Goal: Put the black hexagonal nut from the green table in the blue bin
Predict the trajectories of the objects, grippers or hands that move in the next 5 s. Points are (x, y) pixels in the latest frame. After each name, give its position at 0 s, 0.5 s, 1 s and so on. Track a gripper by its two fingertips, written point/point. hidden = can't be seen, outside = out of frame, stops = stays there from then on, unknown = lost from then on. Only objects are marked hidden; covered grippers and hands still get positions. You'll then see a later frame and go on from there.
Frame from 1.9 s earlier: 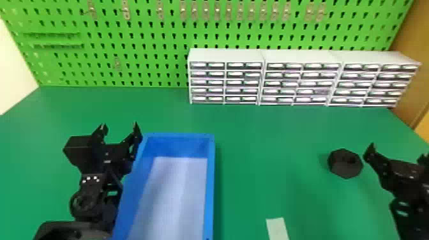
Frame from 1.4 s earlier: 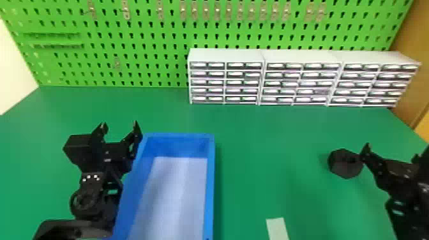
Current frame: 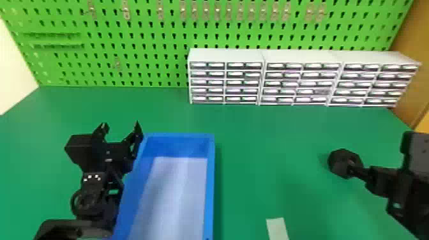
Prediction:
robot's right gripper: (350, 164)/(389, 171) (347, 169)/(385, 175) (347, 168)/(385, 175) (341, 170)/(377, 177) (339, 163)/(374, 169) (341, 154)/(375, 160) (346, 151)/(379, 156) (349, 153)/(383, 157) stops

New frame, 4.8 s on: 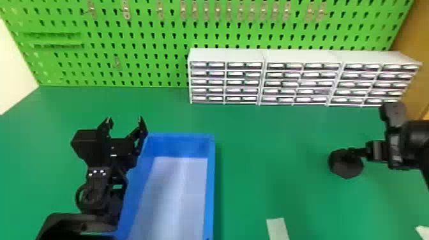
robot's right gripper: (351, 155)/(384, 158) (346, 158)/(379, 160) (343, 163)/(375, 166) (344, 163)/(376, 165) (346, 158)/(379, 160) (347, 154)/(380, 157) (348, 156)/(381, 159) (345, 162)/(376, 165) (348, 169)/(365, 171) (354, 174)/(363, 175) (349, 173)/(358, 174)

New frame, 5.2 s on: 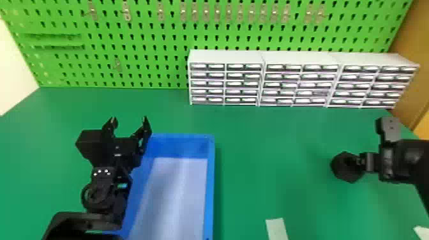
black hexagonal nut: (348, 167) (350, 168) (357, 140) (359, 110) (350, 92) (334, 84) (316, 77) (287, 78) (254, 91) (214, 112) (187, 141)
robot's left gripper: (120, 118)/(147, 118) (121, 119)/(147, 119) (121, 120)/(148, 119) (122, 119)/(148, 119) (122, 119)/(149, 119) (119, 119)/(145, 118) (115, 118)/(142, 117) (109, 116)/(136, 114) (103, 115)/(131, 113) (100, 114)/(128, 112) (96, 111)/(124, 108)
robot's right gripper: (349, 173)/(358, 175) (352, 170)/(362, 172) (366, 139)/(371, 140) (366, 111)/(372, 112) (355, 90)/(361, 91) (341, 84)/(346, 84) (321, 76)/(326, 77) (291, 78)/(296, 78) (259, 89)/(263, 88) (218, 108)/(223, 107) (185, 141)/(189, 139)

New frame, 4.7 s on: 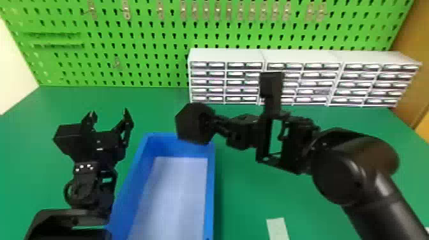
black hexagonal nut: (196, 123) (180, 153) (176, 165) (178, 164) (171, 162) (164, 159) stops
robot's left gripper: (99, 112)/(127, 110) (95, 110)/(124, 108) (96, 109)/(124, 107) (96, 110)/(125, 108) (96, 111)/(125, 108) (98, 112)/(126, 110) (100, 112)/(128, 110) (104, 113)/(132, 111) (109, 123)/(137, 121) (116, 128)/(144, 126) (121, 129)/(148, 127)
robot's right gripper: (201, 120)/(205, 119) (180, 156)/(185, 154) (176, 165)/(185, 161) (179, 166)/(200, 156) (210, 140)/(231, 134) (239, 119)/(262, 115) (281, 105)/(307, 105) (310, 115)/(341, 118) (311, 130)/(343, 133) (314, 132)/(347, 136) (318, 132)/(351, 135)

